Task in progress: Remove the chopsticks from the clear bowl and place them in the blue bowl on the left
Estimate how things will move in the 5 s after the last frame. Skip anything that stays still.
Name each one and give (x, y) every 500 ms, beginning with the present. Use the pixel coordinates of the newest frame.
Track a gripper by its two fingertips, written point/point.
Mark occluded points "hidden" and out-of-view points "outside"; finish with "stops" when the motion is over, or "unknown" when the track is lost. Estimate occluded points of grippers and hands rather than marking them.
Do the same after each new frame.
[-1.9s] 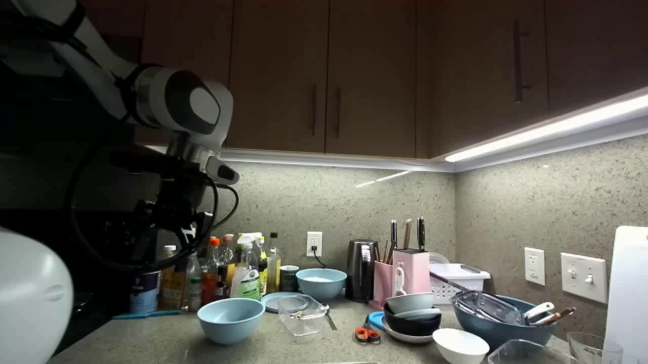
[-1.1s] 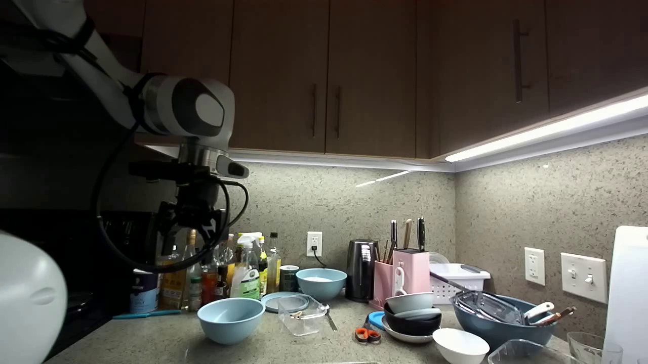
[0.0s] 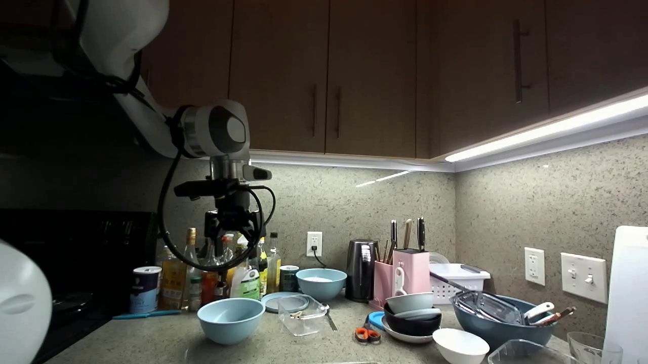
gripper: (251, 259)/(221, 257) (275, 266)/(246, 266) (296, 271)/(268, 273) (302, 274)/(274, 277) (305, 290)/(279, 294) (296, 296)/(269, 302) (296, 298)/(270, 303) (294, 307)/(268, 307) (292, 315)/(268, 311) (297, 316)/(272, 311) (299, 316)/(275, 312)

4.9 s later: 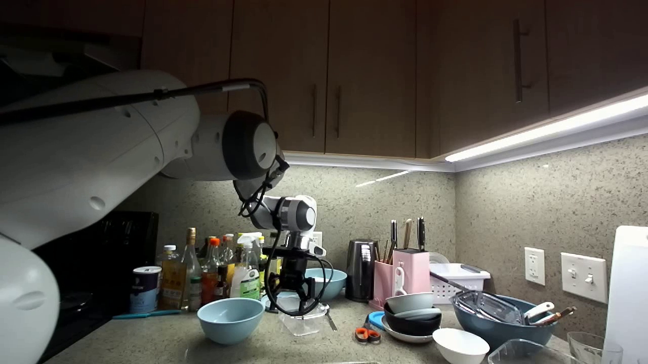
wooden chopsticks: (309, 312) (308, 312) (307, 310) (303, 304) (291, 286) (280, 271) (276, 269) (238, 287) (212, 305) (225, 311) (233, 312)
gripper: (299, 316)/(274, 311) (295, 317)/(280, 315) (290, 314)/(288, 314) (292, 312)/(290, 312) (284, 290)/(282, 290) (271, 270)/(269, 270) (270, 267)/(269, 268) (229, 288)/(227, 288) (196, 307)/(194, 308) (221, 307)/(218, 308) (235, 320)/(233, 320)

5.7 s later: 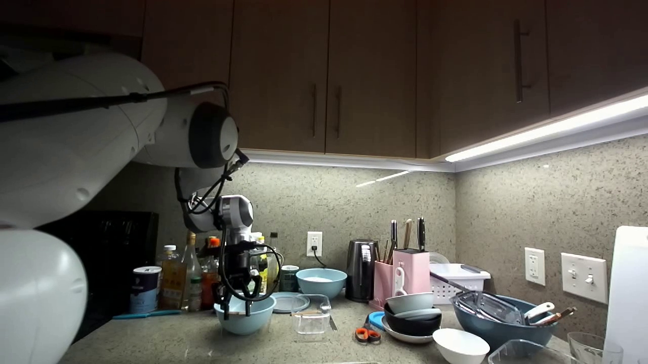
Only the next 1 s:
gripper: (247, 316)/(228, 320) (254, 301)/(224, 309) (244, 274)/(217, 284)

